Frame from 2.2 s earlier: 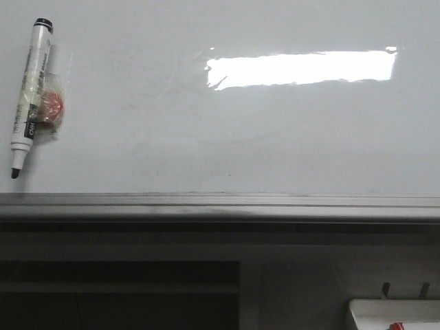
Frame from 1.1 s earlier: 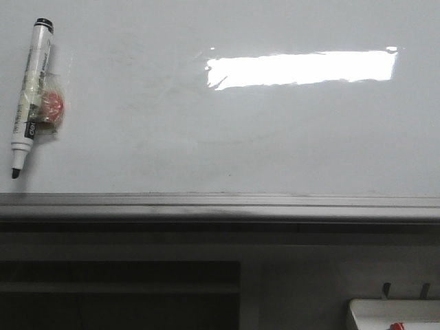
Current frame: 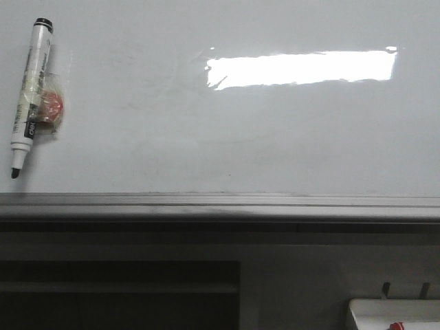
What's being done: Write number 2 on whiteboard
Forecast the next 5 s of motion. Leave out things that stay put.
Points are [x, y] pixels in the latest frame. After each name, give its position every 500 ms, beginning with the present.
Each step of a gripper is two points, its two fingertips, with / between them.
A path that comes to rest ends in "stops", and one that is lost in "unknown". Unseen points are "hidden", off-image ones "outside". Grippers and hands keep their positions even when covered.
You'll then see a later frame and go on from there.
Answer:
black whiteboard marker with taped red magnet: [31, 98] [31, 98] [31, 98] [31, 98] [31, 98] [73, 94] [115, 92] [155, 96] [153, 99] [152, 100] [165, 64]
left gripper: outside outside outside [50, 70]/[0, 72] [69, 121]/[10, 119] [84, 138]/[43, 126] [102, 154]/[75, 131] [131, 169]/[105, 135] [130, 171]/[104, 136] [129, 172]/[103, 136] outside
right gripper: outside outside outside outside outside outside outside [326, 55]/[338, 24] [198, 62]/[208, 39] [145, 81]/[162, 68] [163, 52]/[179, 44]

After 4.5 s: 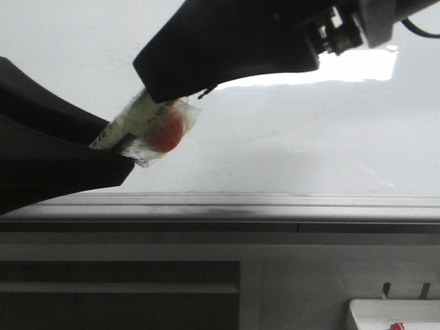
black whiteboard marker with taped red magnet: [151, 100] [165, 65] [178, 29] [190, 1] [196, 0] [200, 2] [199, 6] [211, 3] [211, 34] [209, 89] [259, 109]
right gripper: [144, 81]/[162, 69] [163, 52]/[179, 44] [181, 23]/[196, 20] [197, 0]/[211, 0] [205, 0]/[219, 0] [208, 0]/[222, 0] [204, 0]/[219, 0] [216, 0]/[230, 0] [215, 25]/[230, 22] [210, 66]/[227, 60] [262, 87]/[279, 79]

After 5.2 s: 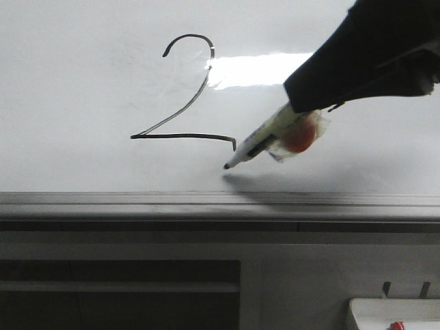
black whiteboard marker with taped red magnet: [285, 119] [166, 57] [124, 71] [107, 79] [108, 73] [60, 56] [31, 82] [37, 87] [46, 88] [45, 92] [45, 92]
left gripper: outside outside [29, 140]/[18, 67] [116, 204]/[96, 148] [116, 184]/[102, 146] [85, 138]/[56, 122] [58, 147]/[25, 103] [62, 147]/[35, 87] [73, 141]/[46, 75] [72, 106]/[33, 52] [12, 17]/[0, 7]
right gripper: [289, 98]/[306, 88] [175, 21]/[195, 18] [112, 36]/[142, 28] [83, 41]/[123, 29] [71, 31]/[126, 16] outside outside outside outside outside outside

